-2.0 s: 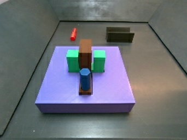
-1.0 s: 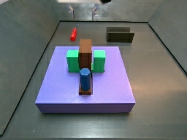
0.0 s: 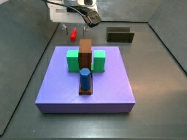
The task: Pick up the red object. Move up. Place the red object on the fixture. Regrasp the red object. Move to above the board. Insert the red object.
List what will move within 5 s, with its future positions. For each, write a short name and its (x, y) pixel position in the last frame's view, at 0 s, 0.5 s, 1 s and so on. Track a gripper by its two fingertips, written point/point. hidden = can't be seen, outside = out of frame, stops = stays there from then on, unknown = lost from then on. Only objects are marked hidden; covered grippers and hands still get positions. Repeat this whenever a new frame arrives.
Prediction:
red peg: (74, 34) (74, 34) (74, 34) (75, 35) (75, 31) (75, 27) (75, 25) (82, 22) (91, 21) (102, 20) (112, 17)
gripper: (84, 36)/(67, 35) (82, 39)/(66, 38) (78, 39)/(70, 38) (78, 39)/(70, 39) (79, 40)/(71, 39) (79, 33)/(71, 33) (78, 28)/(70, 28) (86, 25)/(78, 25) (95, 23)/(87, 23) (107, 20)/(98, 21) (117, 16)/(108, 17)

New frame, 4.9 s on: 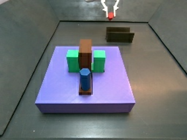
red peg: (111, 16) (119, 19) (120, 23) (121, 28) (122, 29) stops
gripper: (115, 16)/(106, 17) (124, 17)/(114, 19) (126, 25)/(117, 27) (127, 28)/(119, 29) (127, 28)/(119, 29) (127, 29)/(118, 30) (134, 23)/(116, 26) (136, 11)/(116, 13) (136, 9)/(117, 11) (136, 9)/(117, 11) (138, 13)/(118, 15)

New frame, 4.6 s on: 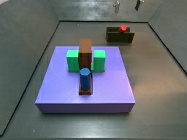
gripper: (136, 9)/(117, 12) (138, 12)/(118, 15) (134, 13)/(114, 15) (135, 21)/(116, 23) (133, 25)/(115, 27) (130, 29)/(113, 30) (131, 29)/(114, 30) (127, 31)/(119, 31) (126, 31)/(118, 31) (124, 31)/(116, 31) (124, 30)/(116, 31)

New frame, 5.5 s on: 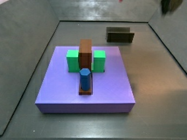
red peg: (121, 0) hidden hidden hidden hidden hidden hidden (93, 28) (89, 28) (86, 28) (85, 31)
gripper: outside outside outside outside outside outside outside (102, 21)/(90, 18) (94, 25)/(83, 22) (91, 24)/(80, 22) (90, 28)/(78, 25)

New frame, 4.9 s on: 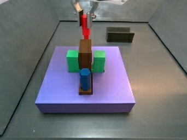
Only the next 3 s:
red peg: (86, 31) (85, 34) (85, 35) (85, 38) (85, 40) (84, 43) (85, 44)
gripper: (91, 27)/(79, 25) (89, 31)/(77, 29) (90, 32)/(78, 30) (90, 34)/(79, 33) (90, 36)/(79, 34) (89, 40)/(78, 38) (92, 41)/(81, 39)

